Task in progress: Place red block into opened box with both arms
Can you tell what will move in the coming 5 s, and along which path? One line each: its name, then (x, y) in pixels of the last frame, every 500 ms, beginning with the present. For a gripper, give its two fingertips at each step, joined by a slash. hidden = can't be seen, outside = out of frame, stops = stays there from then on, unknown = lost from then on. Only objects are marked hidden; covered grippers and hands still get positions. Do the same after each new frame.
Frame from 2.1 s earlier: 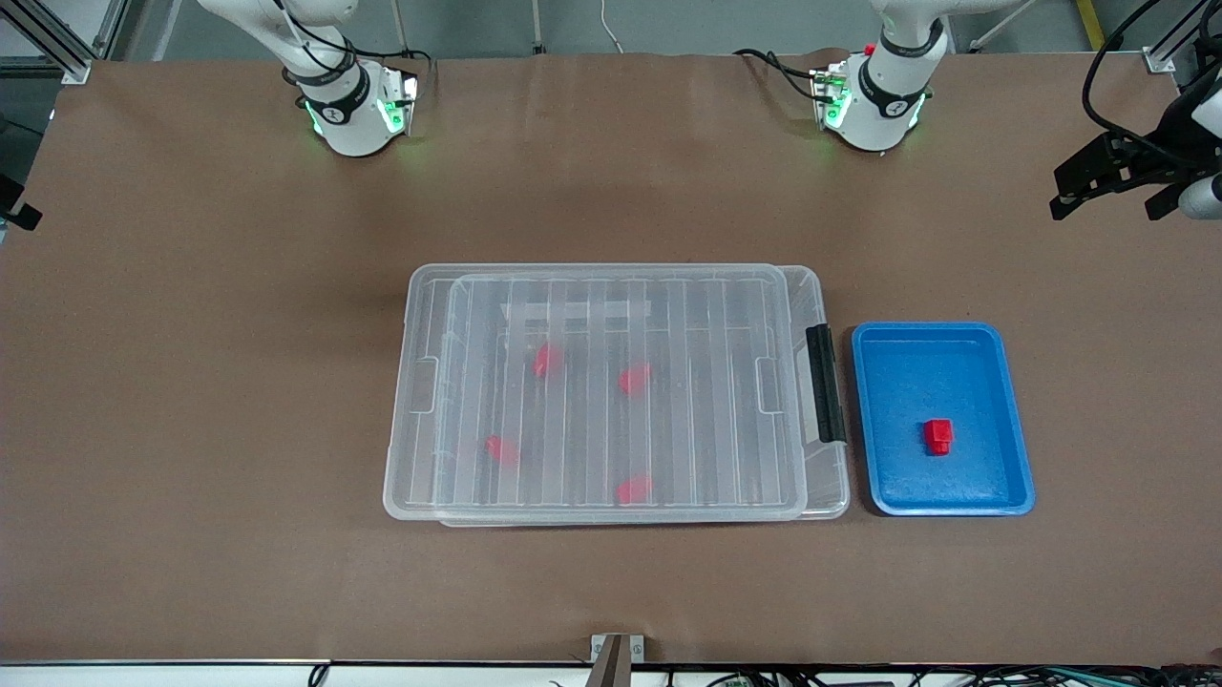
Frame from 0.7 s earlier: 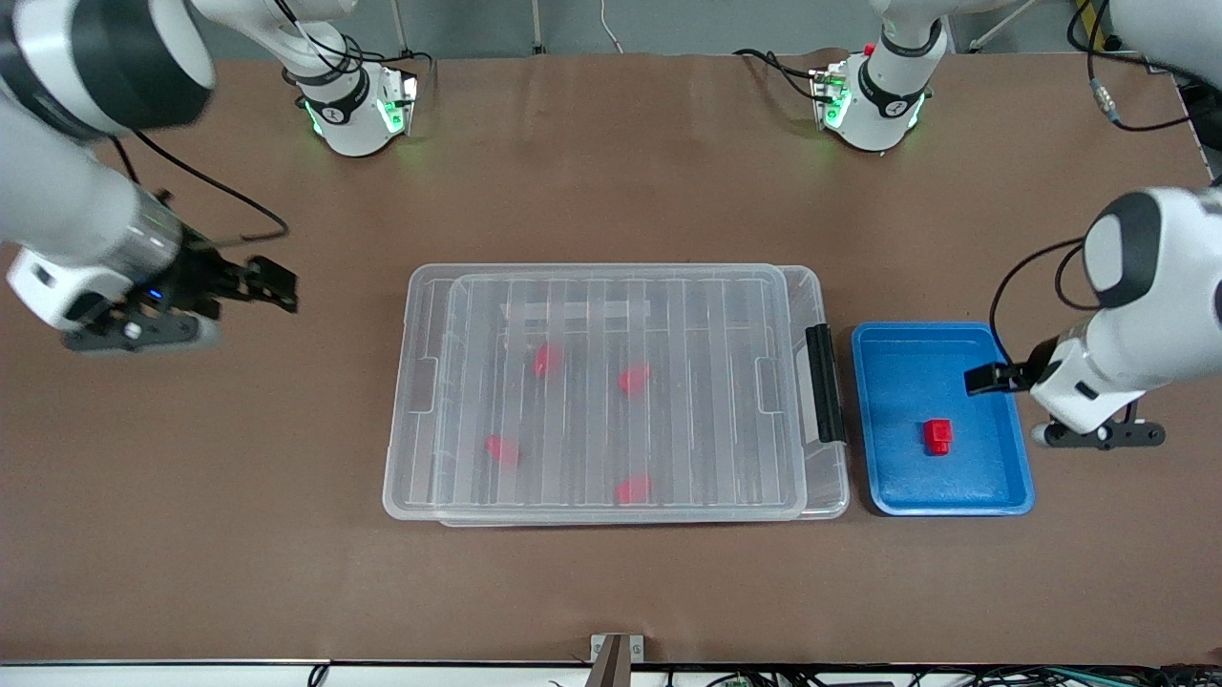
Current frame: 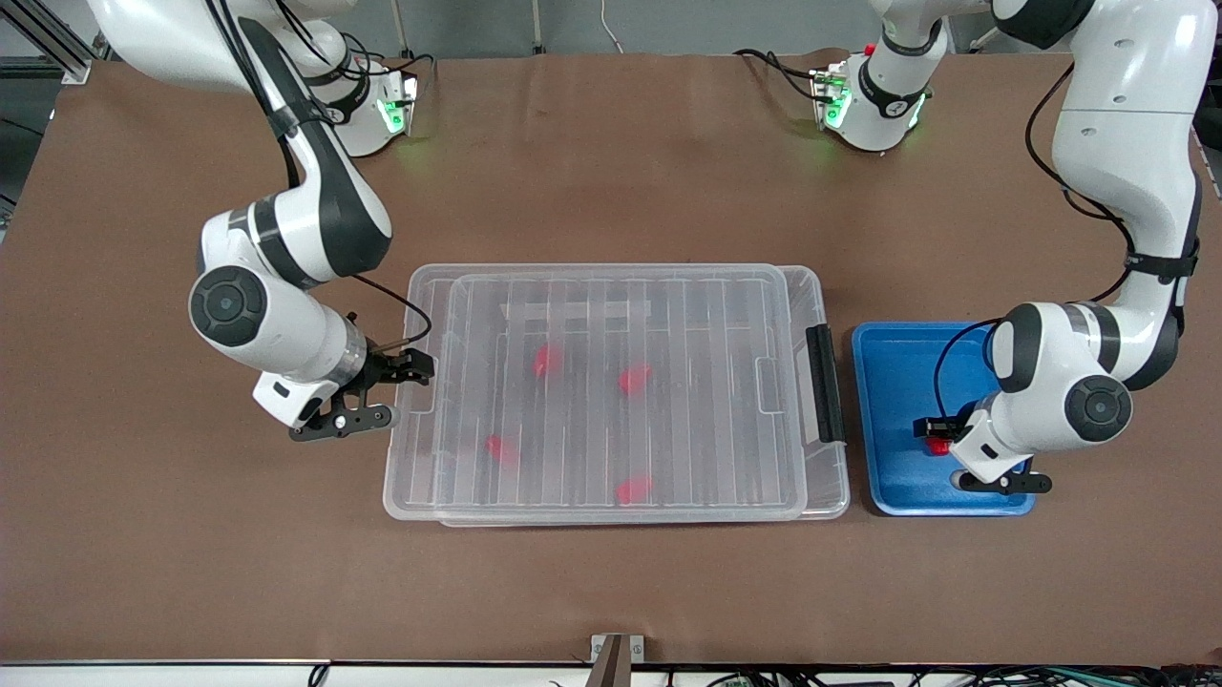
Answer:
clear plastic box lid: (596, 391) (596, 391) (594, 391) (579, 391) (552, 391) (526, 391) (516, 391) stops
red block: (938, 437) (938, 437) (944, 438) hidden hidden hidden hidden hidden hidden hidden (729, 393)
robot's left gripper: (921, 432)/(963, 432) (914, 436)/(942, 436) (927, 444)/(946, 445) (907, 415)/(930, 415) (829, 389)/(851, 389) (748, 378)/(769, 378) (734, 391)/(753, 392) (719, 391)/(738, 392) (708, 397)/(747, 396) (713, 395)/(755, 394) (728, 385)/(772, 383)
robot's right gripper: (364, 389)/(423, 378) (370, 405)/(427, 394) (359, 413)/(417, 402) (330, 419)/(388, 406) (274, 419)/(335, 405) (268, 419)/(330, 405) (164, 362)/(240, 366) (33, 252)/(109, 266) outside/(51, 242) stops

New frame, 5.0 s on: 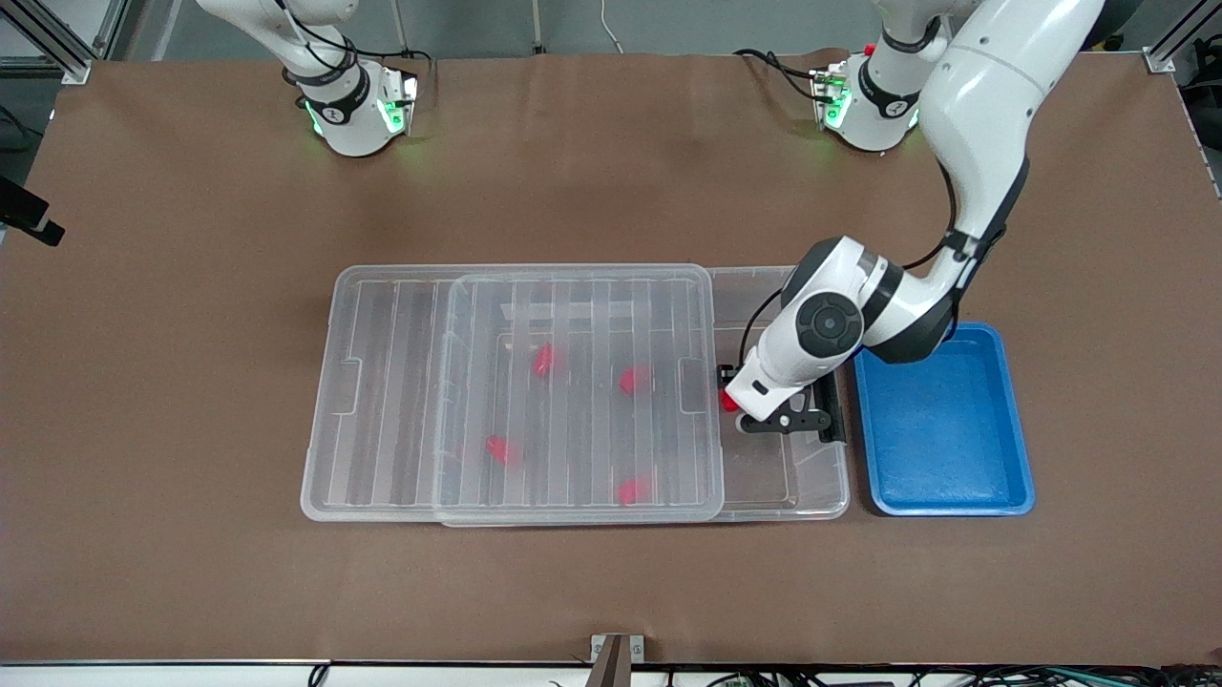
robot's left gripper: (727, 385)/(771, 383) (752, 378)/(807, 375) (841, 371)/(913, 362) (975, 326)/(1063, 327) (1029, 236)/(1119, 241) (1025, 201)/(1112, 204) (1027, 200)/(1115, 203) (1031, 204)/(1118, 206) stops
robot's right gripper: outside/(57, 239) outside/(57, 239) outside/(58, 239) outside/(57, 239) outside/(57, 238) outside/(57, 238) outside/(57, 238) (22, 257)/(92, 259) (217, 384)/(224, 383) (295, 395)/(296, 395) (336, 389)/(336, 389)

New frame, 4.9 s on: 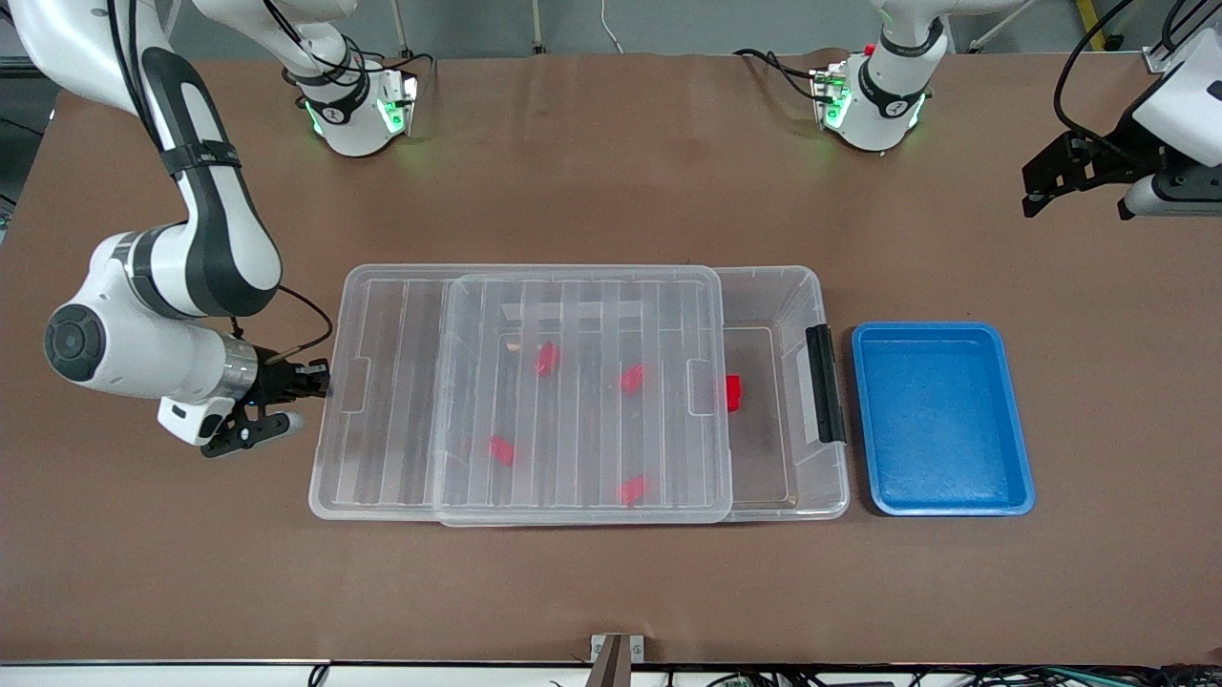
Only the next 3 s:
clear plastic box lid: (525, 391) (575, 391) (611, 391) (621, 391) stops
robot's right gripper: (327, 390)/(328, 390) (375, 385)/(375, 385) (415, 383)/(415, 383) (408, 389)/(418, 386) (233, 384)/(291, 383) (65, 272)/(136, 285) (16, 223)/(96, 233)

